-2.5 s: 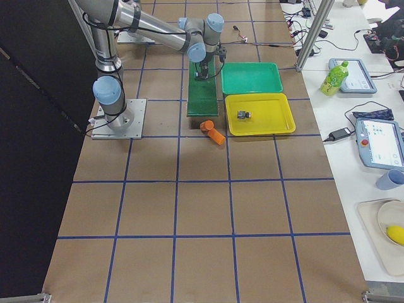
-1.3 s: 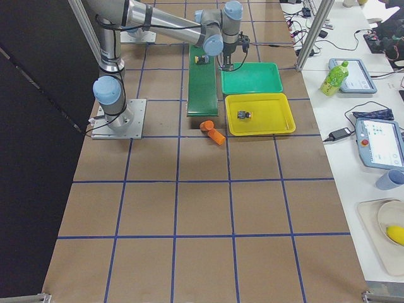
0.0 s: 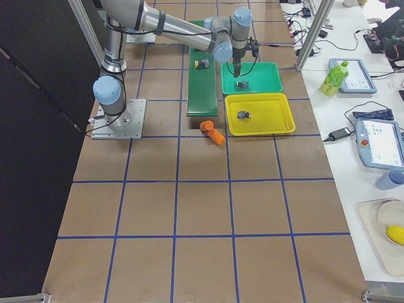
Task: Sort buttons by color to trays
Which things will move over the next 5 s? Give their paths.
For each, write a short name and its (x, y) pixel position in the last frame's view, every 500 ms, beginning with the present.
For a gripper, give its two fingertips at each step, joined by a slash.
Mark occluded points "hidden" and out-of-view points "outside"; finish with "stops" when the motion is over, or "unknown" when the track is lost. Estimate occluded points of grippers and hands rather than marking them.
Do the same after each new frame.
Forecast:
yellow push button: (201, 64) (202, 66) (202, 68) (202, 70) (202, 72) (201, 74) (204, 74) (206, 73) (215, 77) (230, 88) (246, 100)
robot's right gripper: (235, 65)/(235, 77) (215, 48)/(215, 61) (205, 51)/(204, 64) (204, 56)/(203, 69) (204, 59)/(204, 71) (202, 68)/(202, 80) (201, 68)/(201, 80) (201, 73)/(201, 78) (217, 72)/(217, 76) (243, 87)/(243, 91) (249, 90)/(249, 101)

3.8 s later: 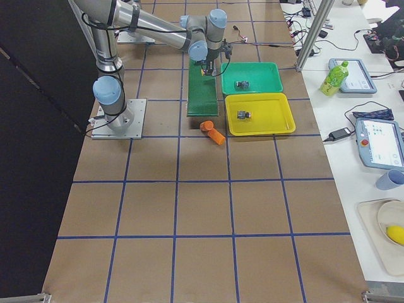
yellow push button: (208, 72) (223, 83) (239, 95) (254, 106) stops
green push button: (200, 61) (200, 63) (201, 65) (201, 66) (201, 68) (201, 71) (201, 73) (201, 75) (201, 77) (207, 76) (221, 75)
robot's right gripper: (207, 71)/(207, 75) (232, 79)/(232, 83) (248, 93)/(248, 99) (243, 80)/(243, 93) (215, 68)/(214, 81) (208, 63)/(206, 76) (211, 62)/(210, 75) (207, 67)/(206, 79) (203, 72)/(202, 82) (206, 75)/(206, 81) (232, 67)/(232, 73)

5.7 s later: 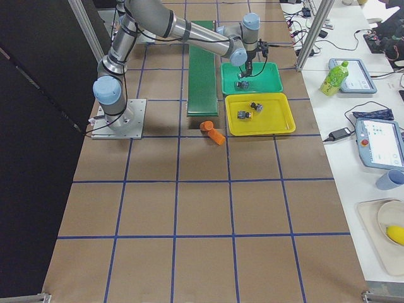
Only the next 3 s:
robot's right gripper: (247, 70)/(248, 76) (242, 62)/(243, 73) (219, 53)/(218, 65) (199, 44)/(196, 56) (200, 46)/(196, 58) stops

